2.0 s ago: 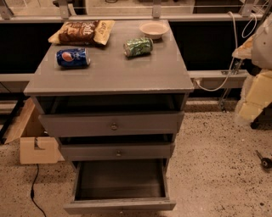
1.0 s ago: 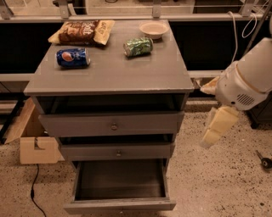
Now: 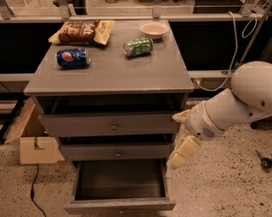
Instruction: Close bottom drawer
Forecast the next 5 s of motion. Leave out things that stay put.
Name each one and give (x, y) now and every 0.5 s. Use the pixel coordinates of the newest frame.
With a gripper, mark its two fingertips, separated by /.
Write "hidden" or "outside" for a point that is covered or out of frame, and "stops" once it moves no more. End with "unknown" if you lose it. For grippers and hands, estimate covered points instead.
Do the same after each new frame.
robot gripper with yellow fingers: (173, 117)/(171, 167) (168, 136)/(169, 183) (160, 156)/(164, 200) (155, 168)/(159, 211) (156, 172)/(160, 214) (157, 180)/(164, 215) (157, 187)/(167, 215) (157, 198)/(164, 215) (156, 209)/(160, 215) (156, 215)/(157, 215) (154, 215)/(156, 215)

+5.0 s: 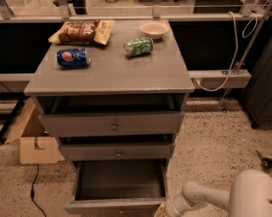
grey wooden drawer with small knob: (121, 186) (121, 185) (121, 182) (121, 182) (121, 179) (121, 176) (121, 172) (121, 169) (121, 166) (121, 164) (121, 163)
robot gripper with yellow fingers: (154, 215)/(156, 215) (153, 211)/(154, 215) (153, 207)/(153, 210) (153, 206)/(154, 209) (153, 200)/(154, 203) (152, 196)/(152, 199) (150, 192)/(150, 195) (149, 185)/(149, 188) (149, 183)/(150, 185) (149, 177)/(150, 179) (149, 175)/(150, 178)

